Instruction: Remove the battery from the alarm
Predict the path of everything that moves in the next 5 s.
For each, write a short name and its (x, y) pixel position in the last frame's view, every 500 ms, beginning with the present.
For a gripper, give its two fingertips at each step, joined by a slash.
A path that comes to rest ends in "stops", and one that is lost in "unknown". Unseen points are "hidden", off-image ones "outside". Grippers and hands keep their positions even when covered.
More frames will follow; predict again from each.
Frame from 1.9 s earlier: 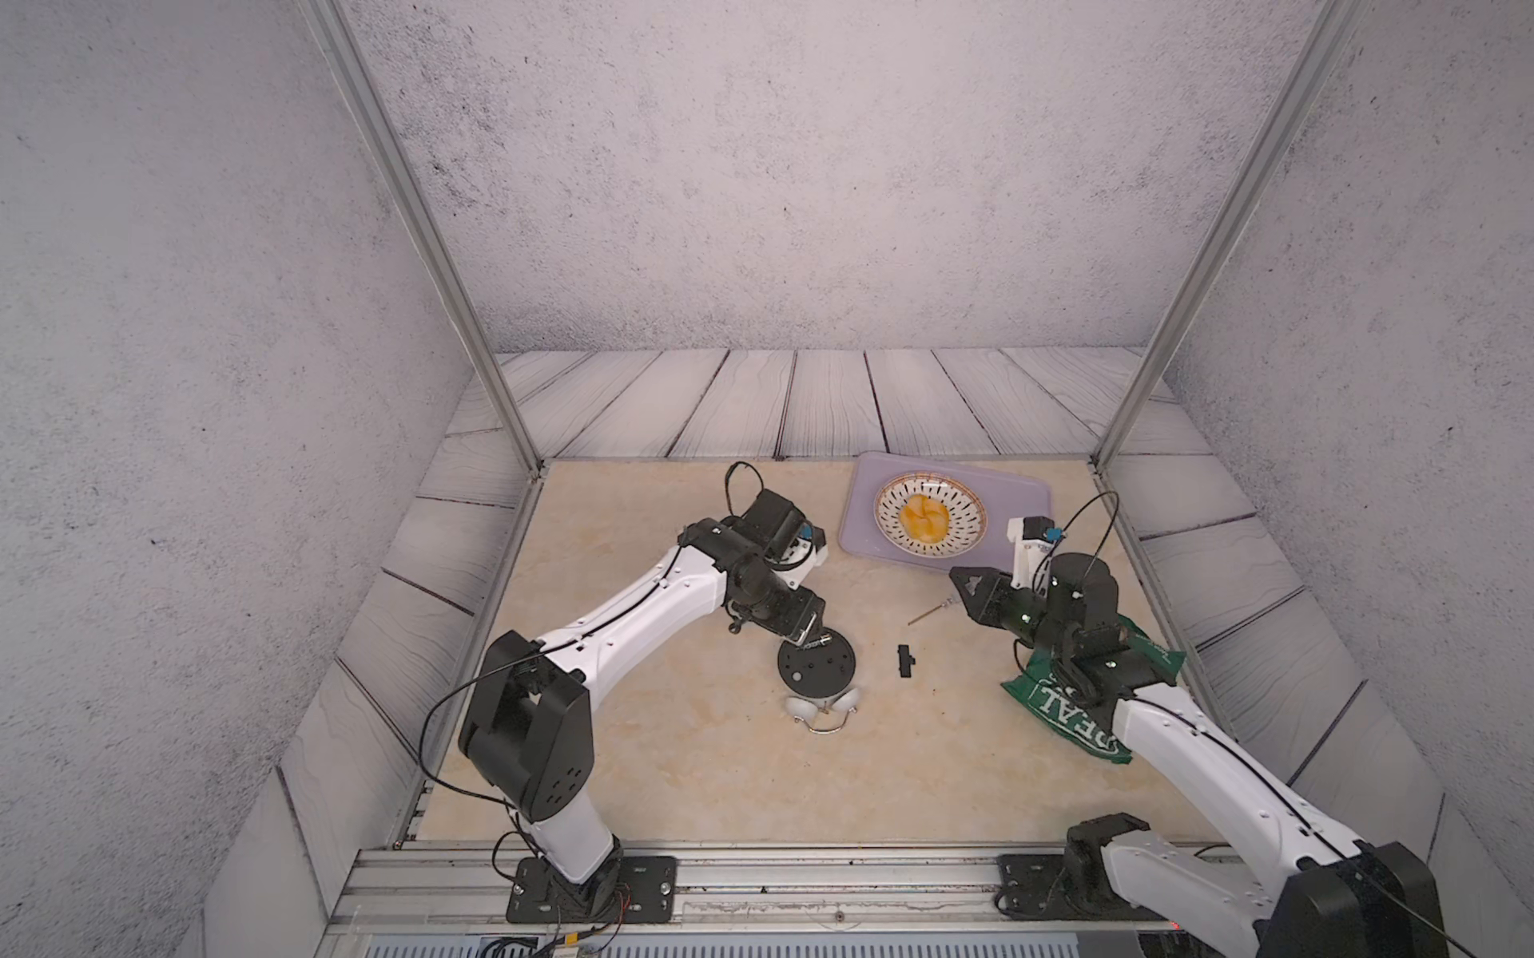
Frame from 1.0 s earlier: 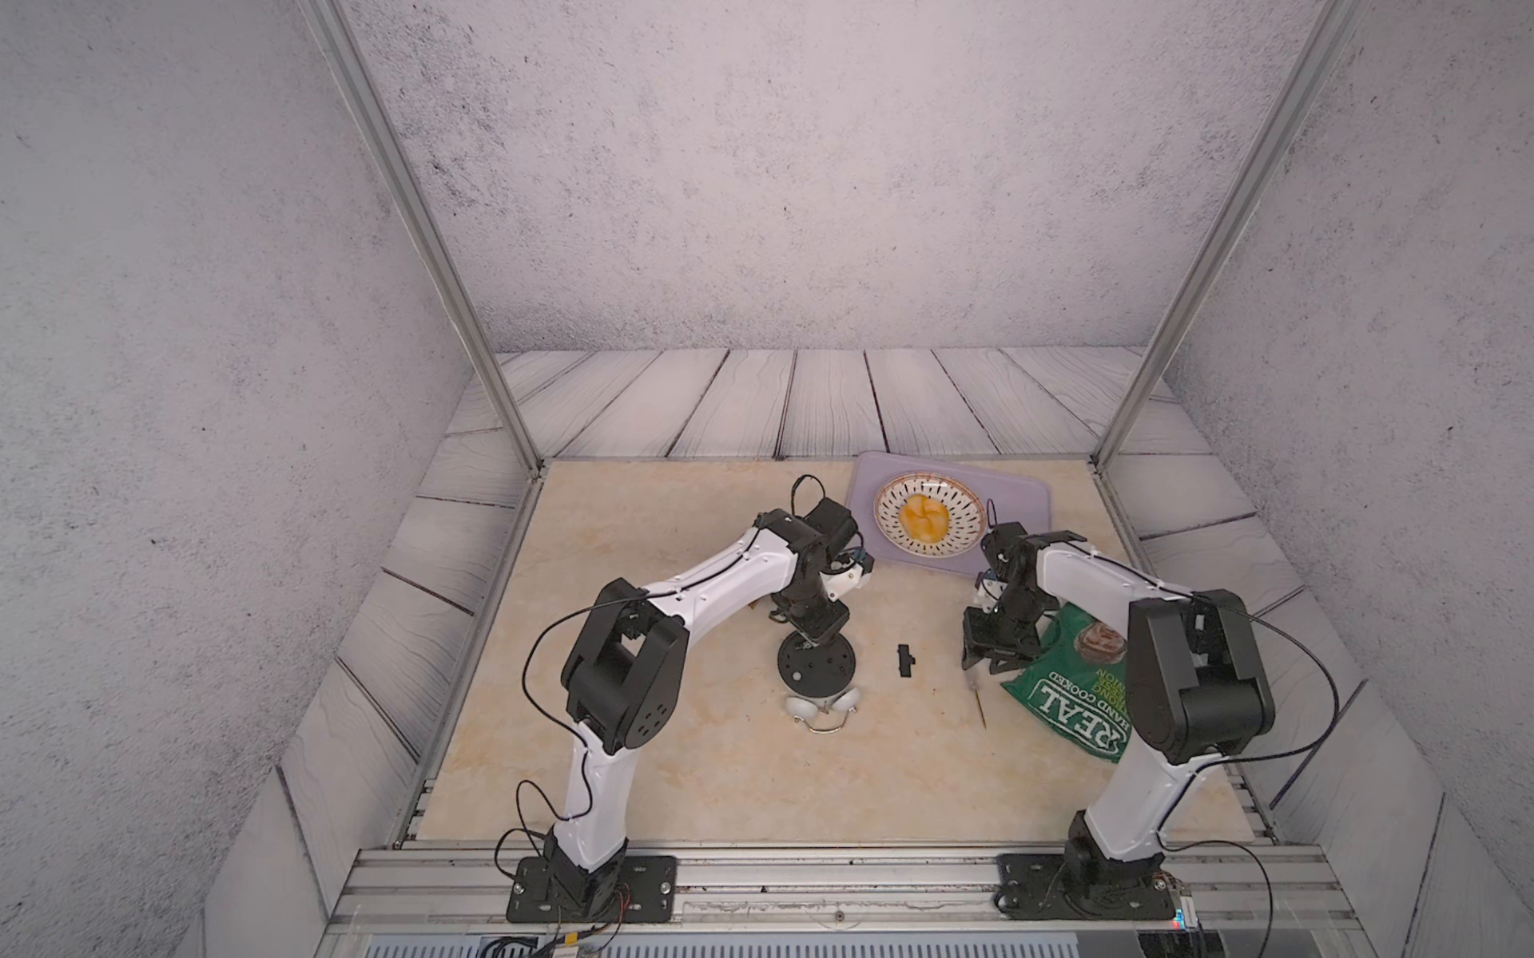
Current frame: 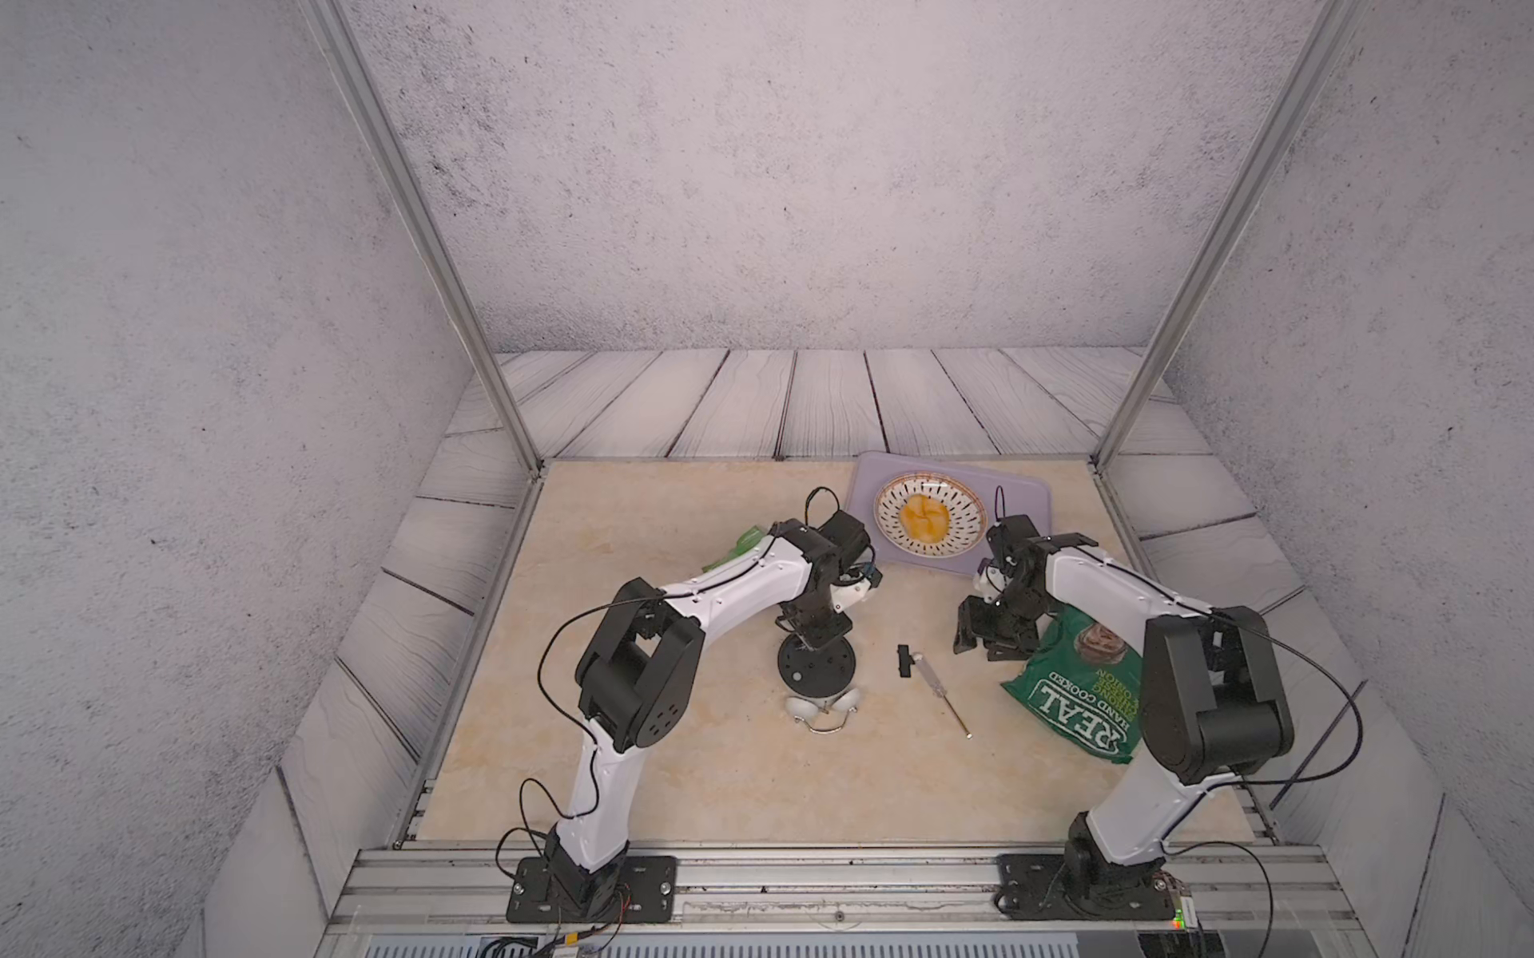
small dark battery: hidden hidden hidden (825, 637) (825, 637) (825, 637) hidden hidden (762, 616) (760, 616) hidden
robot's left gripper: (815, 634)/(825, 647) (817, 637)/(824, 650) (826, 636)/(830, 644) (832, 619)/(832, 619) (829, 609)/(840, 629) (833, 624)/(842, 642) (836, 634)/(839, 641) (810, 575)/(815, 582) (771, 599)/(777, 604) (743, 579)/(781, 595) (727, 633)/(777, 638)
robot's right gripper: (955, 650)/(989, 658) (955, 657)/(988, 666) (951, 657)/(984, 667) (948, 654)/(981, 663) (942, 652)/(974, 661) (940, 653)/(977, 661) (940, 652)/(977, 660) (926, 644)/(962, 648) (859, 632)/(884, 626) (847, 628)/(851, 627) (877, 656)/(903, 667)

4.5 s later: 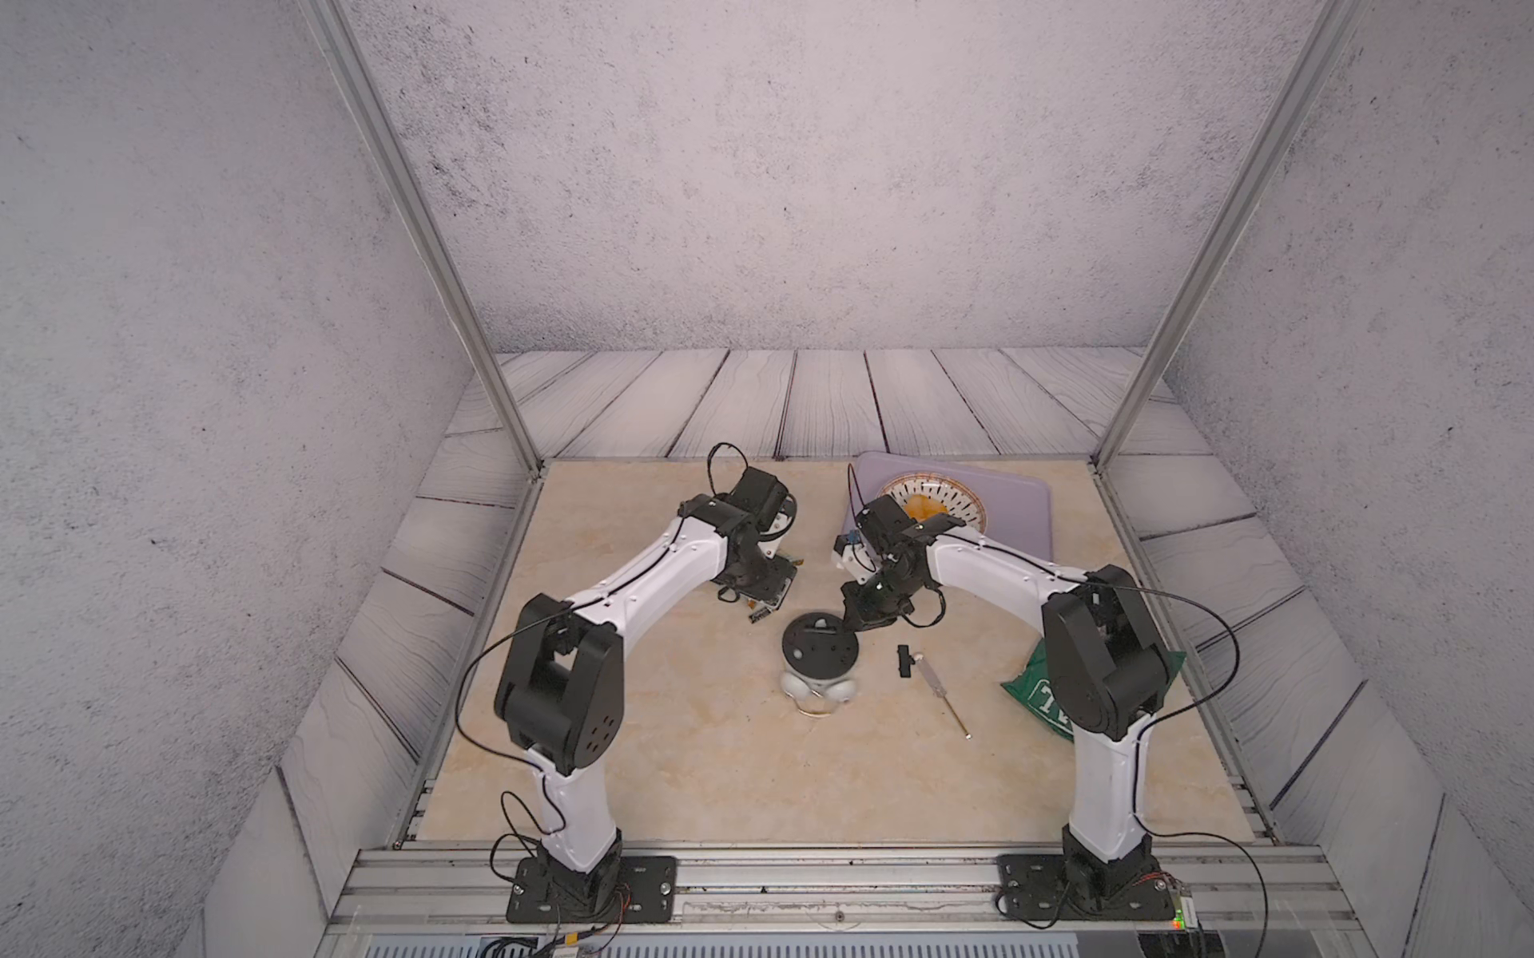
robot's left gripper: (743, 579)/(781, 595) (727, 633)/(777, 638) (765, 674)/(814, 664) (742, 669)/(782, 650) (728, 662)/(770, 651) (753, 676)/(777, 676) (760, 652)/(789, 655) stops
robot's right gripper: (847, 628)/(851, 627) (877, 656)/(903, 667) (880, 638)/(914, 641) (812, 681)/(844, 683) (883, 682)/(909, 682) (916, 675)/(935, 676) (923, 663)/(939, 664) (910, 669)/(923, 669) (927, 674)/(943, 674) (907, 650)/(919, 650) (907, 656)/(914, 656)

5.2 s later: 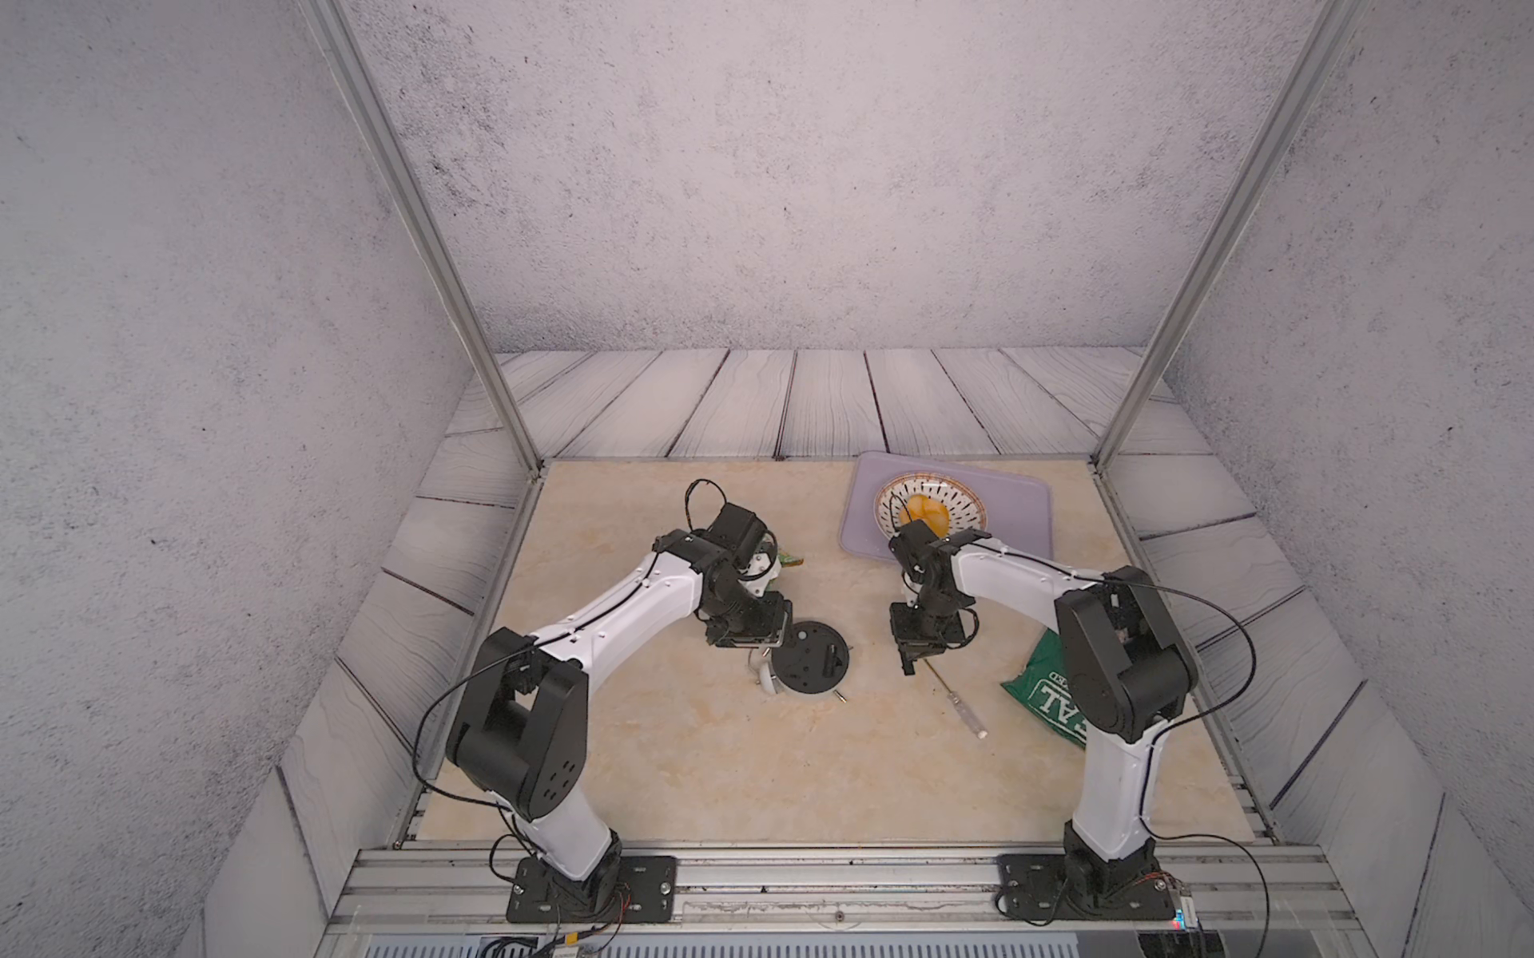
black battery cover: (906, 659) (908, 659) (911, 655) (895, 622) (868, 582) (862, 580) (848, 572) (810, 601) (829, 644) stops
robot's left gripper: (758, 644)/(793, 644) (762, 643)/(797, 642) (765, 642)/(800, 640) (801, 602)/(828, 597) (840, 558)/(857, 554) (853, 555)/(866, 553) (849, 556)/(850, 556) (841, 565)/(842, 567) (864, 576)/(864, 578) (870, 578)/(870, 580) (852, 568)/(866, 606)
robot's right gripper: (908, 656)/(914, 656) (912, 656)/(920, 656) (914, 657)/(920, 657) (903, 616)/(909, 616) (872, 570)/(877, 568) (867, 571)/(872, 569) (876, 573)/(895, 568) (871, 538)/(888, 546) (866, 569)/(879, 578) stops

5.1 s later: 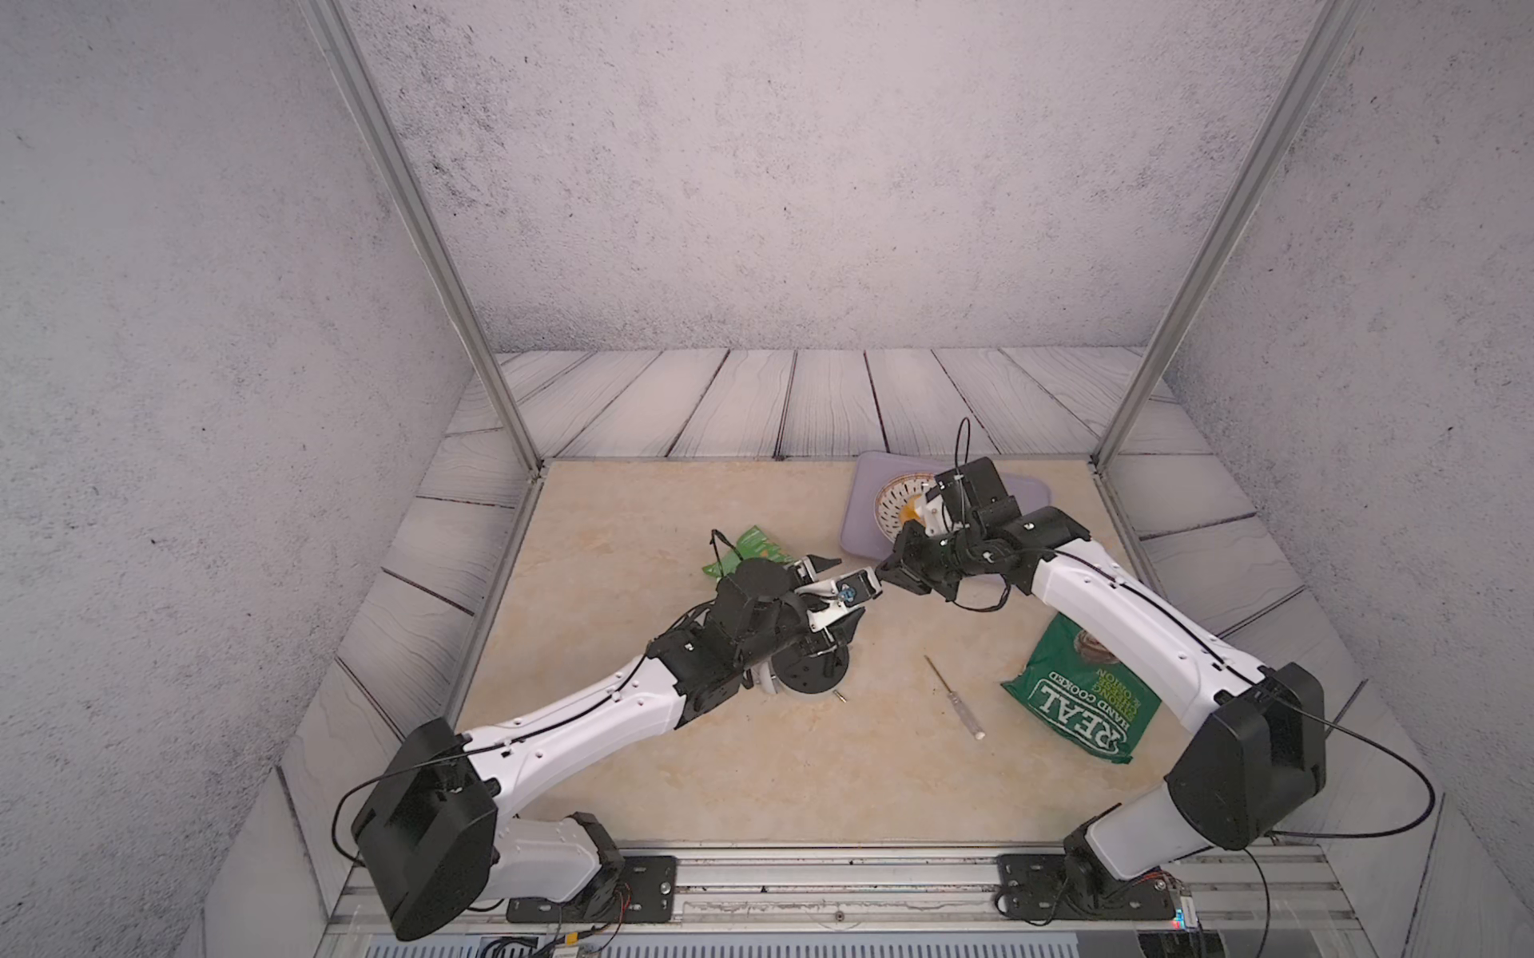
robot's left gripper: (838, 562)/(860, 608) (727, 607)/(772, 620) (766, 657)/(793, 651) (783, 684)/(809, 669) stops
robot's right gripper: (877, 573)/(877, 574) (864, 614)/(865, 614) (862, 616)/(863, 616) (859, 625)/(860, 626) (848, 636)/(849, 636) (844, 635)/(845, 635) (842, 637)/(843, 637) (840, 642)/(841, 642) stops

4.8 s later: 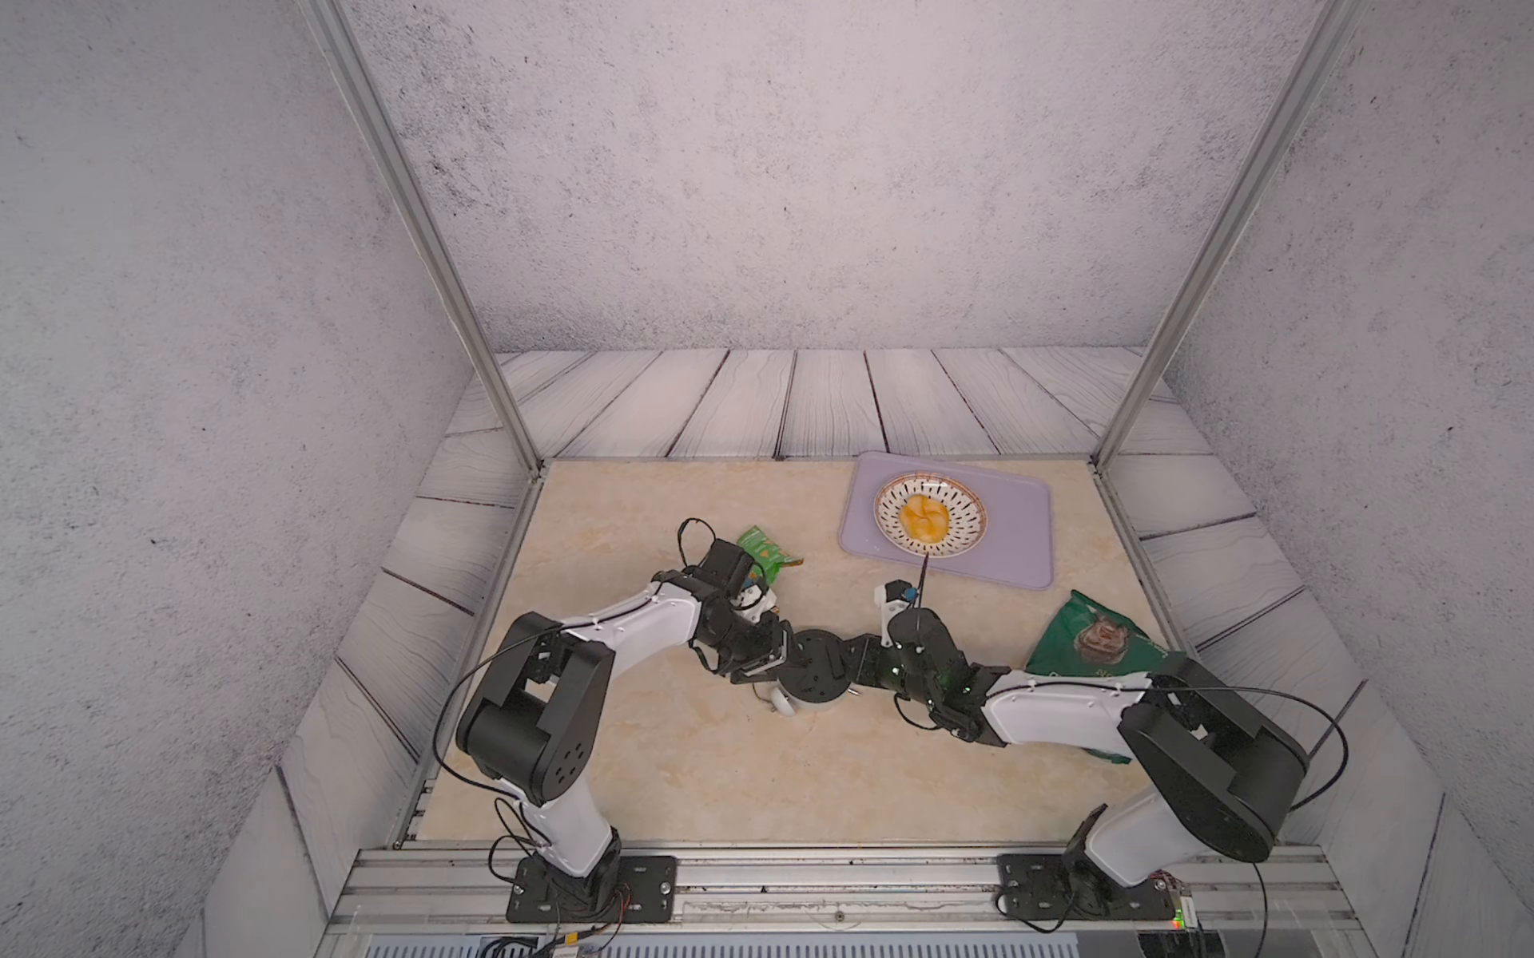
robot's left gripper: (775, 676)/(805, 665) (775, 676)/(804, 664) (771, 674)/(800, 664) (773, 677)/(801, 664) (777, 678)/(804, 664) (773, 681)/(803, 668) (768, 680)/(801, 667) (762, 669)/(796, 662) (768, 681)/(799, 674) (737, 659)/(768, 646) (733, 688)/(747, 678)
robot's right gripper: (840, 648)/(841, 648) (839, 651)/(840, 652) (836, 654)/(837, 654) (836, 652)/(836, 653) (834, 651)/(835, 652) (834, 659)/(840, 660) (834, 656)/(845, 656) (838, 648)/(863, 650) (824, 658)/(837, 661) (818, 649)/(836, 653) (828, 632)/(859, 623)

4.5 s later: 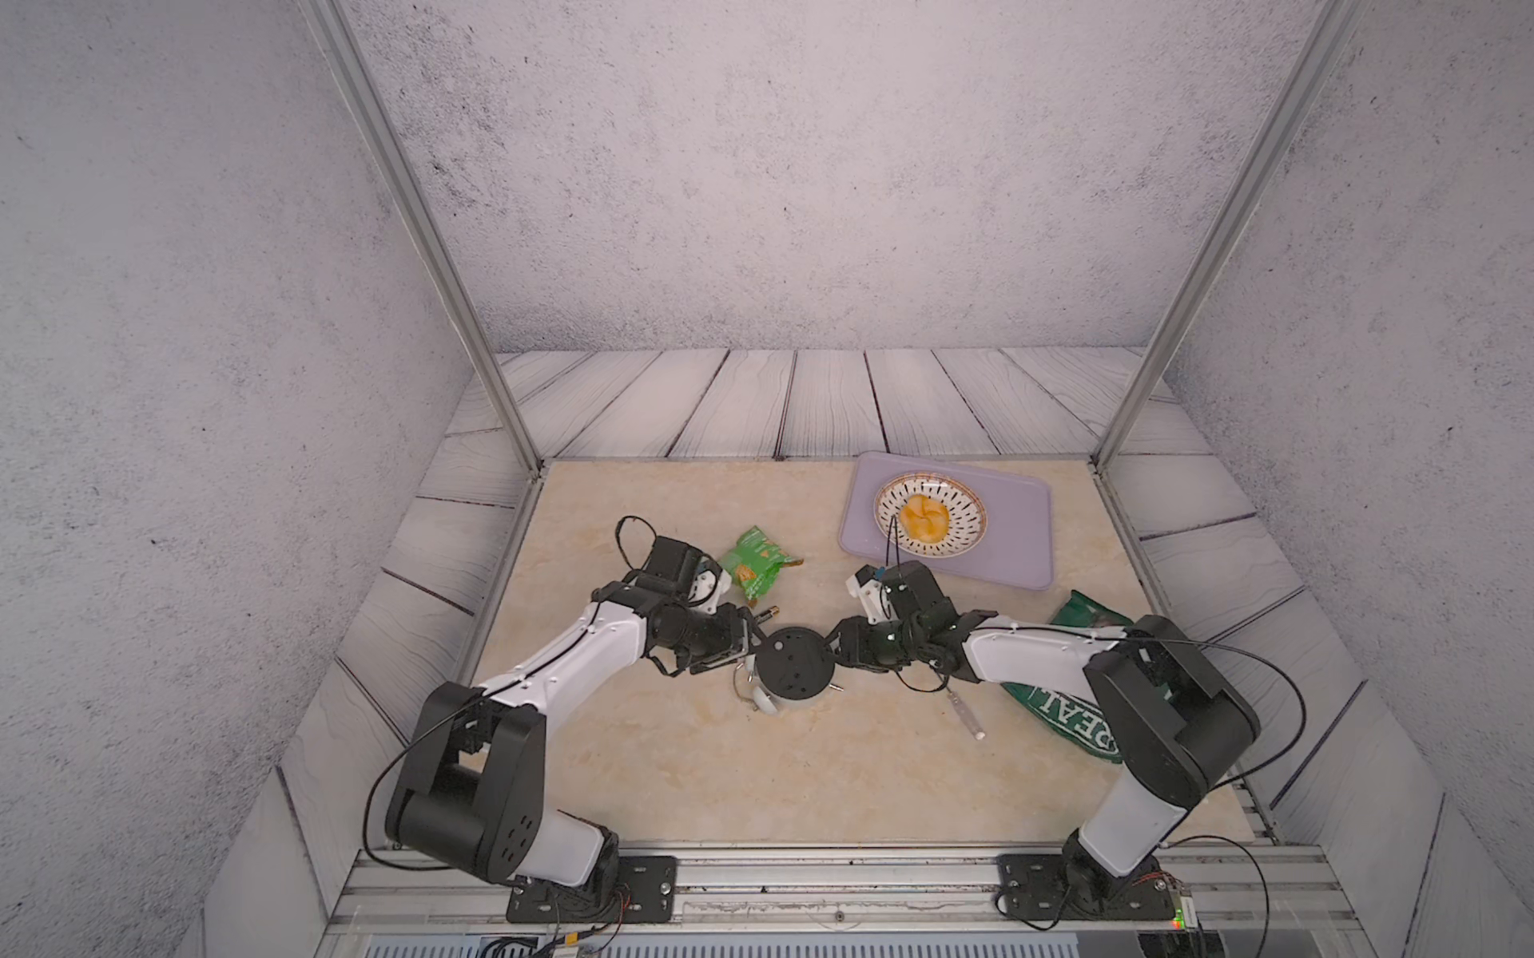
white twin-bell alarm clock: (789, 666) (793, 660) (797, 654) (802, 650) (808, 648) (815, 645) (824, 625) (834, 658) (834, 646) stops
robot's left gripper: (737, 659)/(768, 646) (733, 688)/(747, 678) (748, 687)/(752, 683) (757, 649)/(758, 648) (759, 641)/(761, 639) (761, 641)/(770, 632) (684, 604)/(721, 595) (623, 614)/(677, 611) (604, 598)/(671, 590) (553, 602)/(614, 589) (585, 587)/(643, 584)
robot's right gripper: (818, 649)/(836, 653) (828, 632)/(859, 623) (831, 659)/(861, 643) (809, 709)/(835, 656) (785, 673)/(813, 630) (797, 662)/(818, 634) (837, 650)/(858, 630) (842, 642)/(859, 644) (903, 609)/(945, 608) (1016, 593)/(1081, 598) (1010, 571)/(1070, 577)

